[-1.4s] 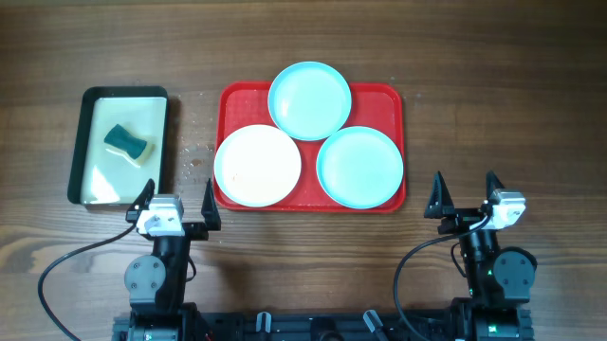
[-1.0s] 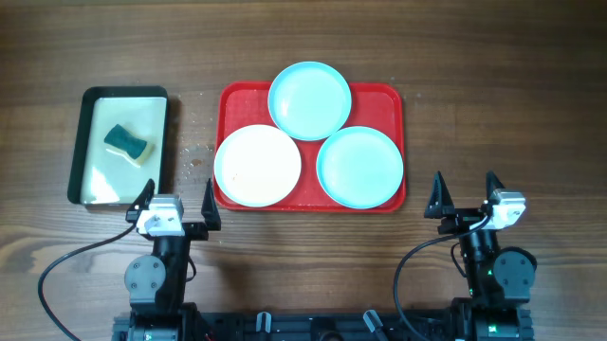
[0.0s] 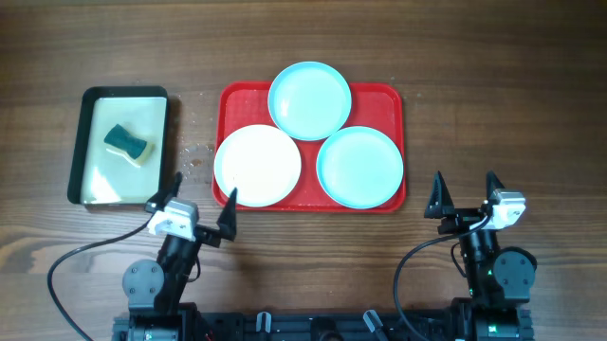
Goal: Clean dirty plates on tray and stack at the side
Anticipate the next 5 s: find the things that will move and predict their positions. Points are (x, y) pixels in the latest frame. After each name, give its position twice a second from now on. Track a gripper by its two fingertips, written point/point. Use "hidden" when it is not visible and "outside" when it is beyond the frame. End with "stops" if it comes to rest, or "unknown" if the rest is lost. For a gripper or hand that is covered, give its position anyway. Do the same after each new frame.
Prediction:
robot's left gripper: (182, 173)/(232, 187) (170, 159)/(232, 189) (165, 75)/(216, 73) (82, 126)/(117, 91) (100, 151)/(133, 121) (105, 157)/(137, 128) (104, 153)/(133, 124) (104, 157)/(134, 127) (125, 141)/(125, 140) (133, 158)/(150, 138) (105, 159)/(135, 129)

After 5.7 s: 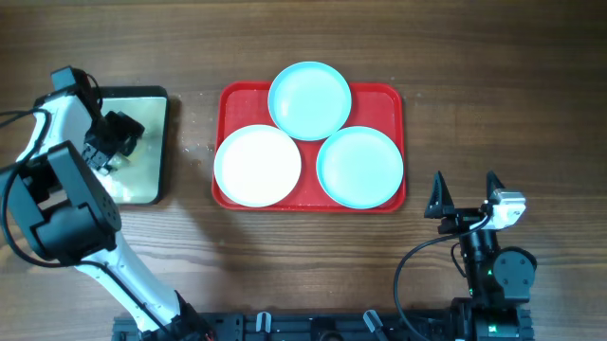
green and yellow sponge: (116, 153) (120, 147) (112, 135) (106, 125) (114, 136) (158, 112) (260, 169) (258, 170) (259, 169) stops
robot's left gripper: (119, 166)/(141, 140) (109, 157)/(137, 124) (131, 146)/(131, 146) (125, 147)/(126, 147) (121, 147)/(121, 147) (193, 112)/(193, 111) (256, 164)/(257, 164) (256, 161)/(256, 161) (256, 161)/(256, 161) (256, 160)/(257, 160) (258, 159)/(261, 158)
robot's right gripper: (438, 172)/(487, 172) (438, 172)/(487, 172) (438, 172)/(487, 172) (438, 172)/(487, 172) (438, 172)/(487, 172) (438, 172)/(487, 172) (444, 167)/(492, 166) (432, 111)/(481, 103) (308, 126)/(322, 124) (291, 145)/(305, 143) (294, 155)/(295, 155)

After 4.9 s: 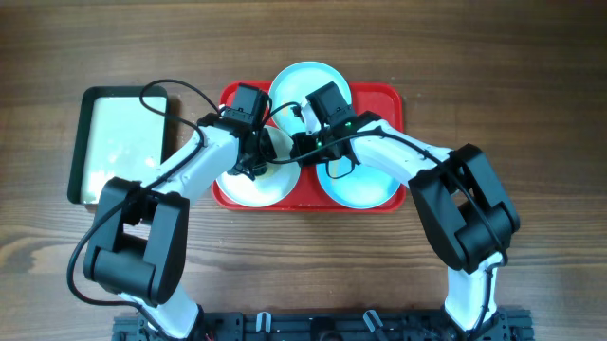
green and yellow sponge: (263, 167) (261, 166) (244, 172) (246, 165) (241, 170) (205, 142) (165, 173) (163, 175) (164, 175) (169, 172) (176, 163)
white plate: (257, 166) (257, 166) (257, 166) (256, 167) (257, 168) (275, 139) (248, 101) (263, 118) (338, 94) (440, 100) (457, 103)
robot's left gripper: (258, 159)/(258, 159) (260, 160)/(261, 160) (227, 168)/(227, 168) (233, 144)/(233, 144) (232, 165)/(232, 165) (199, 139)/(199, 139) (151, 162)/(152, 161) (148, 165)/(148, 165) (152, 164)/(152, 164) (158, 163)/(158, 163) (169, 156)/(169, 156)
robot's right gripper: (292, 155)/(296, 155) (295, 155)/(296, 154) (295, 154)/(295, 154) (293, 155)/(294, 155) (295, 154)/(296, 153) (314, 122)/(314, 121) (272, 83)/(273, 83) (268, 92)/(269, 91) (375, 70)/(375, 70) (503, 107)/(504, 108) (394, 63)/(419, 67)

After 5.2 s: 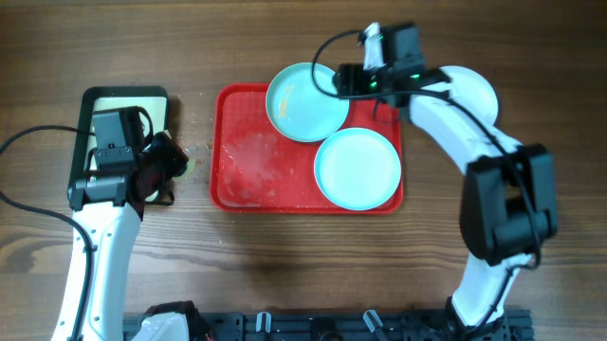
green and yellow sponge: (179, 158) (179, 157) (198, 144) (213, 149) (227, 154) (215, 152) (183, 145) (156, 154) (140, 166) stops
pale teal plate: (307, 102) (307, 102) (265, 137) (261, 142) (258, 147) (262, 146) (269, 140) (265, 112) (331, 79) (447, 83) (455, 102)
robot's left gripper: (171, 156)/(171, 156) (171, 154)/(171, 153) (194, 145)/(194, 145) (250, 151)/(250, 151) (236, 153)/(236, 153) (252, 140)/(252, 140) (195, 143)/(195, 143) (124, 161)/(124, 161) stops
robot's right gripper: (334, 82)/(363, 81) (335, 106)/(349, 108) (303, 128)/(303, 128) (296, 131)/(298, 131) (299, 132)/(299, 131) (296, 133)/(296, 133) (298, 136)/(298, 136) (275, 44)/(275, 43) (317, 55)/(317, 54) (517, 99)/(517, 99) (422, 103)/(444, 108)

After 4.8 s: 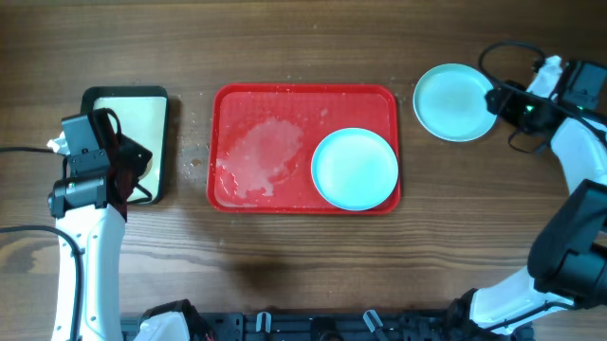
green and yellow sponge: (140, 166) (140, 166) (140, 166) (152, 161) (300, 153) (279, 167) (286, 157) (206, 152) (141, 148) (136, 149) (131, 150)
light blue plate: (355, 169) (353, 169) (344, 169) (330, 168) (311, 161) (305, 162) (308, 157) (299, 128) (304, 103) (363, 97) (423, 91)
robot's left gripper: (126, 159)/(126, 159) (127, 160)/(127, 160) (127, 160)/(127, 160) (140, 155)/(140, 155) (300, 145)/(300, 145) (248, 152)/(249, 152) (305, 148)/(305, 148) (135, 135)/(136, 135) (128, 147)/(135, 136) (106, 145)/(130, 107) (108, 146)/(132, 108)
robot's right gripper: (484, 95)/(505, 106) (381, 142)/(401, 138) (374, 165)/(386, 163) (367, 165)/(370, 165) (349, 155)/(349, 155) (345, 159)/(345, 159) (348, 156)/(349, 156) (354, 115)/(354, 115) (311, 75)/(311, 74) (310, 79)/(310, 79) (376, 60)/(376, 60)

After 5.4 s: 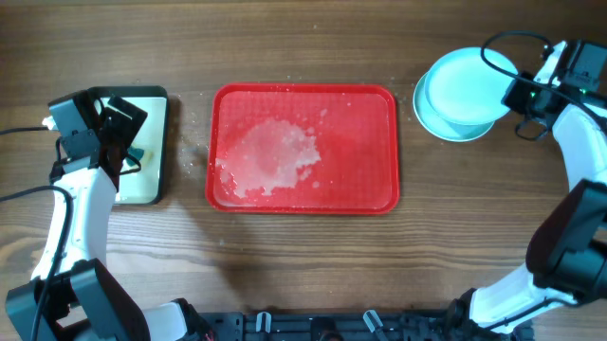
light blue plate: (470, 86) (456, 101) stops
robot's left gripper: (108, 146)/(132, 108) (108, 146)/(132, 108) (108, 146)/(132, 108) (108, 146)/(132, 108) (108, 146)/(132, 108) (108, 146)/(132, 108) (111, 151)/(135, 113) (134, 191)/(178, 173) (150, 181)/(197, 176) (155, 178)/(208, 181) (146, 182)/(197, 178)
robot's right gripper: (515, 92)/(516, 93) (472, 76)/(516, 93) (410, 137)/(456, 138) (398, 169)/(443, 150) (409, 183)/(457, 168) (437, 173)/(489, 171) stops

